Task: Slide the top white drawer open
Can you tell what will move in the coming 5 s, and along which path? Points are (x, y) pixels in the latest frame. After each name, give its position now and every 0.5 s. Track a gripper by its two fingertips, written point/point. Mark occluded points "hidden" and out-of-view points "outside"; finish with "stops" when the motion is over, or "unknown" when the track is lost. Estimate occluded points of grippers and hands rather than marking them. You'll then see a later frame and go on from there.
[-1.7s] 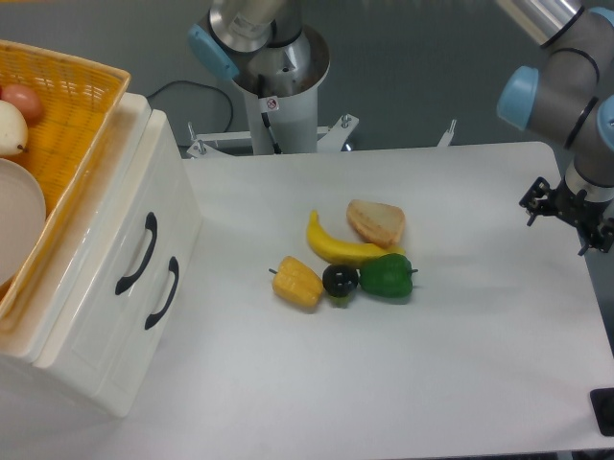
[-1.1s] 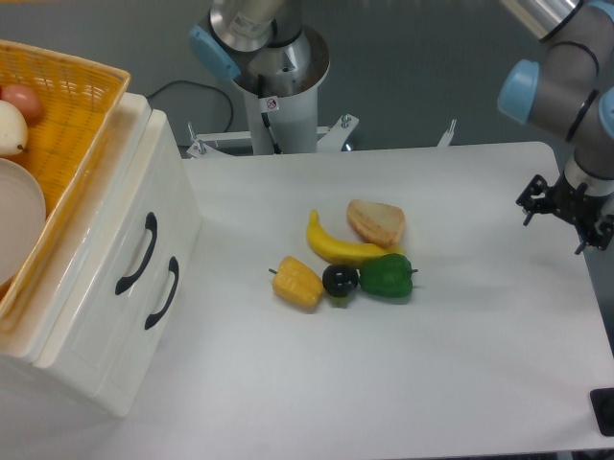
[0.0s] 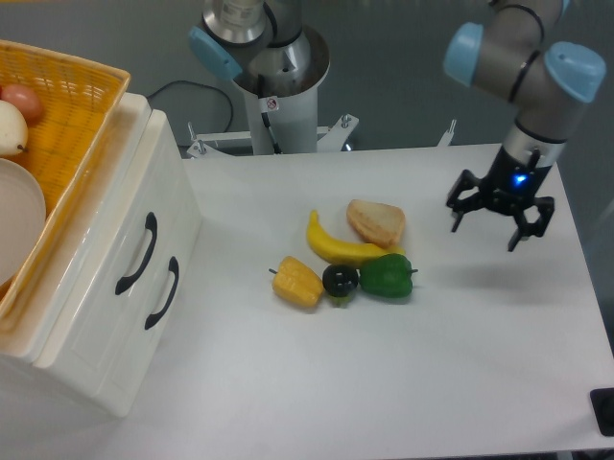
gripper: (505, 250)/(453, 232) (441, 259)/(388, 242) (363, 247)/(315, 224) (307, 258)/(257, 232) (263, 262)/(213, 233) (225, 264)/(173, 234) (206, 263)/(153, 235) (198, 269)/(145, 242) (195, 270)/(142, 244) (188, 269)/(137, 243) (189, 273)/(139, 246)

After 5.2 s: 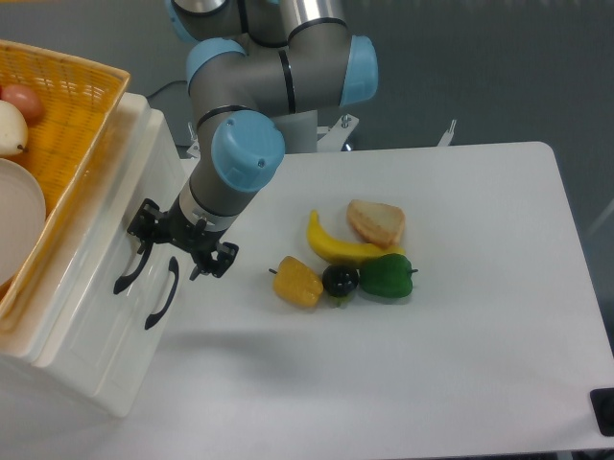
top white drawer: (44, 238) (44, 238) (45, 238) (47, 239) (51, 240) (55, 241) (64, 242) (74, 244) (83, 246) (102, 250) (119, 253)
gripper: (193, 273)/(144, 249) (189, 272)/(146, 250) (181, 268)/(142, 247) (174, 266)/(146, 251) (169, 263)/(148, 252) (166, 261)/(152, 254) (166, 261)/(155, 255) (175, 263)/(164, 258) (190, 265)/(180, 260) (213, 269)/(202, 264) (229, 273)/(218, 269)

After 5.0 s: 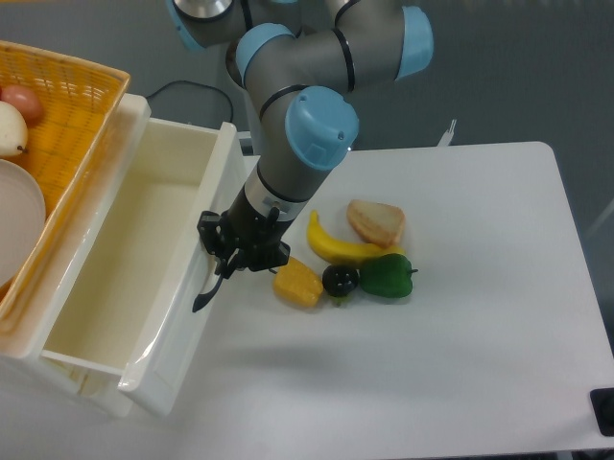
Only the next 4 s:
top white drawer: (119, 253) (130, 256) (147, 258) (158, 258) (161, 259) stops
gripper: (229, 273)/(218, 269) (239, 275)/(228, 271) (253, 277)/(242, 273) (267, 276)/(256, 272) (270, 277)/(256, 272) (274, 279)/(253, 271) (284, 282)/(260, 273) (289, 283)/(260, 272) (319, 284)/(282, 270)

